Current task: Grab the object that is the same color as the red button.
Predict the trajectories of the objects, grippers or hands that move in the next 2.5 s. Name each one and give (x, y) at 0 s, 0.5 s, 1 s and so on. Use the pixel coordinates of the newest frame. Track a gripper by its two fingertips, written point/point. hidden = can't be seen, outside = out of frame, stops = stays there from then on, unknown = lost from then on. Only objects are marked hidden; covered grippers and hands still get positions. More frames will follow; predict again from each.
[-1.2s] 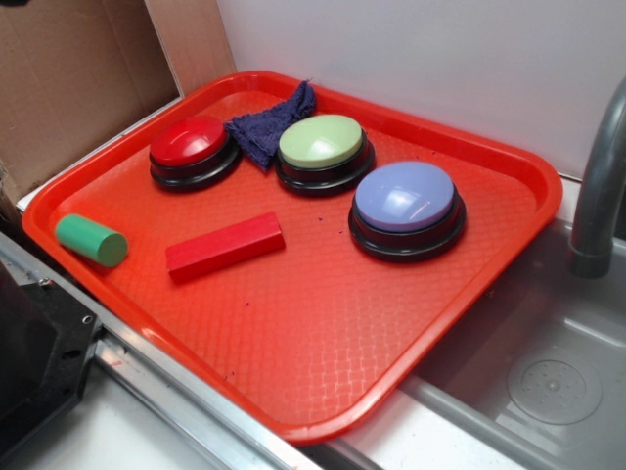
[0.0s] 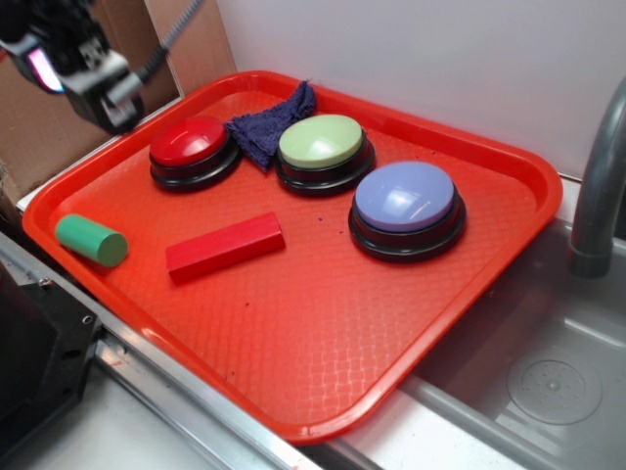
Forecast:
red rectangular block: (225, 247) (225, 247) (225, 247) (216, 244) (202, 238) (191, 234)
robot's right gripper: (73, 86)/(127, 112) (127, 166)/(183, 204) (180, 203)/(229, 242) (222, 228)/(265, 267) (235, 236)/(265, 263) (192, 185)/(227, 207)

